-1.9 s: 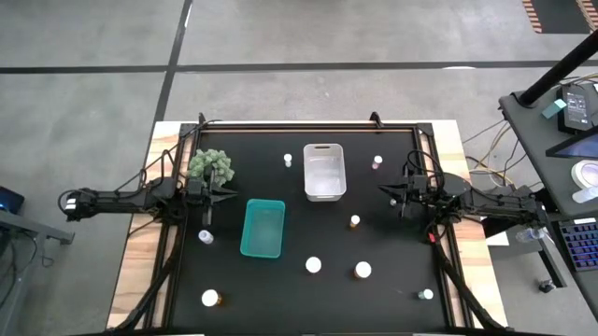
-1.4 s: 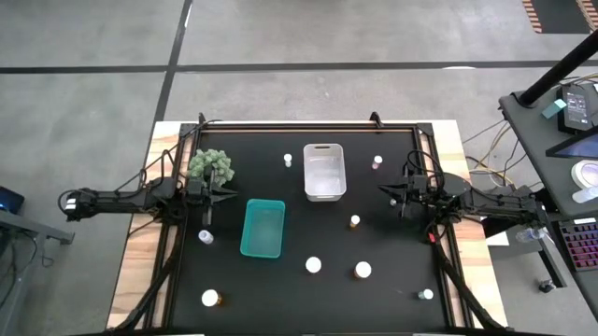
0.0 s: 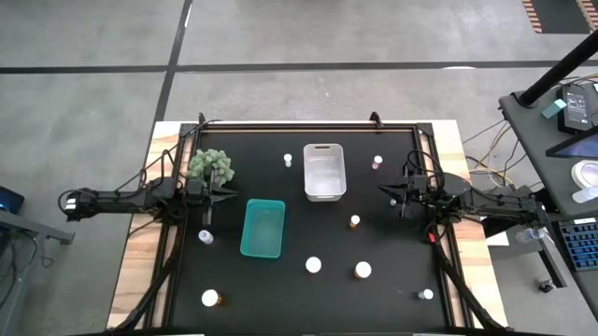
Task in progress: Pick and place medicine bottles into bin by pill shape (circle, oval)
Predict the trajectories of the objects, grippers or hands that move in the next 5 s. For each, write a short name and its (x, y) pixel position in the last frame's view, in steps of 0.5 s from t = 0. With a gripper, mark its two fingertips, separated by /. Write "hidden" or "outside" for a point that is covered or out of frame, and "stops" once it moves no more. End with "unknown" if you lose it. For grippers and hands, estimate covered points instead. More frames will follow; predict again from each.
left gripper: (238, 193)/(238, 195) (235, 189)/(235, 191) (221, 179)/(221, 182) (207, 159)/(209, 162) (250, 156)/(250, 158) (281, 158)/(280, 161) (290, 158)/(288, 161) (288, 160)/(285, 163) (286, 163)/(280, 167) (291, 161)/(280, 168) (291, 161)/(281, 167)
right gripper: (378, 188)/(378, 186) (378, 188)/(378, 186) (379, 184)/(379, 182) (404, 166)/(405, 164) (412, 161)/(414, 158) (412, 159)/(414, 156) (411, 158)/(413, 155) stops

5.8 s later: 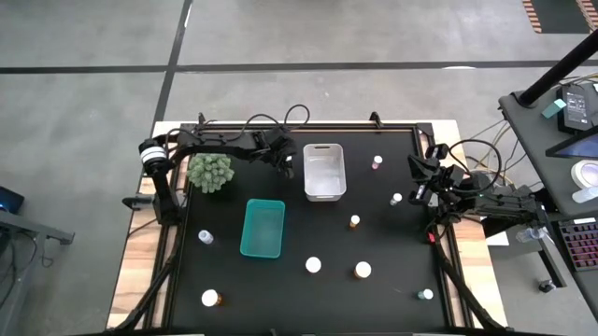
small white-capped bottle with pale blue pills: (288, 161) (289, 164) (287, 174) (276, 204) (266, 219) hidden hidden hidden hidden (267, 212) (267, 212)
left gripper: (292, 162)/(283, 166) (293, 164)/(284, 169) (291, 173)/(283, 178) (281, 202)/(273, 207) (271, 217)/(263, 222) (270, 214)/(262, 218) (271, 211)/(263, 216) (271, 211)/(262, 216) (275, 208)/(258, 217) (276, 206)/(256, 217) (269, 203)/(249, 215)

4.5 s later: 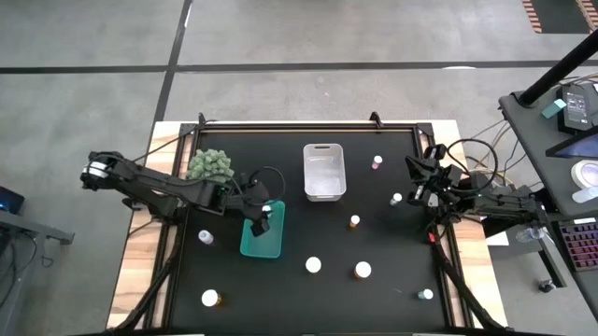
left gripper: (276, 206)/(256, 217) (269, 203)/(249, 215) (269, 203)/(249, 215) (278, 192)/(265, 210) (288, 175)/(287, 198) (281, 173)/(279, 197) (277, 172)/(278, 194) (277, 172)/(278, 194) (276, 170)/(278, 192) (274, 169)/(276, 190) (270, 167)/(274, 188)
right gripper: (405, 158)/(406, 155) (404, 159)/(406, 156) (404, 159)/(406, 156) (406, 158)/(408, 155) (403, 157)/(405, 154) (390, 154)/(392, 152) (390, 161)/(392, 158) (389, 165)/(391, 162) (382, 170)/(387, 161) (376, 170)/(382, 156) (372, 165)/(378, 152)

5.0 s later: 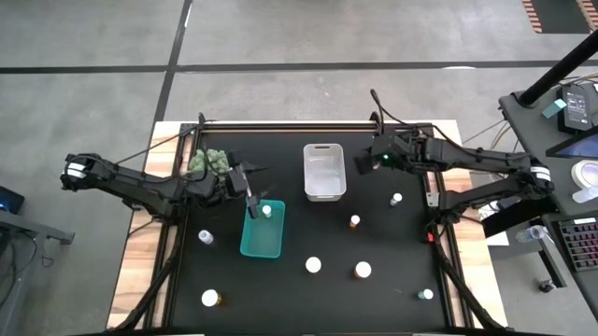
right gripper: (372, 165)/(377, 152) (370, 160)/(384, 153) (371, 160)/(386, 155) (370, 162)/(386, 159) (370, 165)/(386, 161) (370, 167)/(386, 163) stops

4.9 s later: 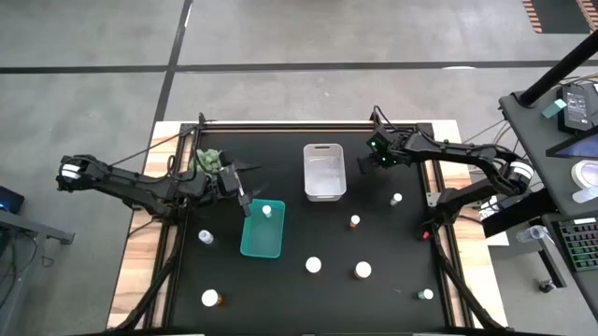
small white-capped bottle with pink pills: hidden hidden hidden hidden (364, 163) (360, 176) (353, 196) (347, 217) (344, 241) (340, 264) (321, 263)
left gripper: (263, 166)/(265, 188) (263, 166)/(265, 188) (264, 168)/(267, 189) (268, 179)/(271, 199) (278, 204)/(279, 223) (282, 224)/(280, 244) (279, 238)/(276, 258) (279, 247)/(275, 268) (283, 251)/(279, 271) (287, 256)/(283, 275) (291, 263)/(288, 284)
right gripper: (373, 167)/(381, 162) (373, 167)/(381, 162) (375, 164)/(383, 160) (378, 163)/(385, 157) (371, 166)/(372, 158) (362, 180)/(359, 171) (355, 200)/(351, 192) (350, 221)/(345, 214) (347, 244)/(341, 237) (344, 267)/(337, 259) (325, 266)/(321, 258)

